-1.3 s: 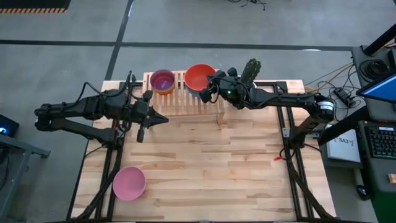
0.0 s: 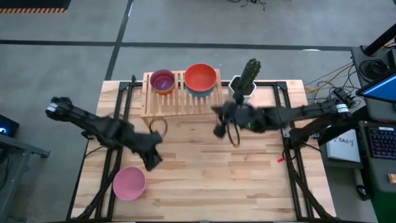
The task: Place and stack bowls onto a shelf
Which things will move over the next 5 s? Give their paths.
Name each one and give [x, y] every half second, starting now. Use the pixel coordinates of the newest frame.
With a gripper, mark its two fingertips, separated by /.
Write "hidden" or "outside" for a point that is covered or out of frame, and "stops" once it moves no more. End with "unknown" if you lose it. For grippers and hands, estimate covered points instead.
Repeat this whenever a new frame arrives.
pink bowl: [129, 183] [129, 183] [129, 184] [146, 165] [166, 143] [187, 121] [196, 80] [199, 66] [201, 70] [201, 75] [201, 76]
robot's left gripper: [163, 160]/[163, 160] [148, 184]/[148, 184] [140, 189]/[144, 192] [142, 190]/[144, 193] [150, 194]/[150, 194] [179, 143]/[179, 143] [191, 95]/[191, 95] [195, 82]/[195, 82] [197, 81]/[196, 83] [195, 79]/[194, 85] [193, 79]/[192, 86]
robot's right gripper: [211, 106]/[211, 106] [214, 141]/[214, 141] [214, 141]/[214, 141] [214, 141]/[214, 141] [215, 146]/[215, 146] [221, 153]/[221, 153] stops

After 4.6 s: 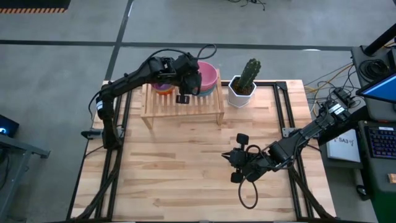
robot's left gripper: [194, 79]/[193, 86] [193, 80]/[193, 86] [188, 79]/[188, 79] [188, 81]/[188, 81] [189, 79]/[189, 79] [179, 112]/[179, 112] [163, 142]/[163, 142] [156, 141]/[156, 141] stops
robot's right gripper: [222, 155]/[222, 155] [222, 155]/[222, 155] [222, 155]/[222, 155] [222, 155]/[222, 155] [222, 155]/[222, 155] [222, 152]/[222, 152] [227, 144]/[227, 144] [241, 138]/[241, 138] [248, 136]/[248, 136] [252, 133]/[252, 133] [252, 128]/[252, 128]

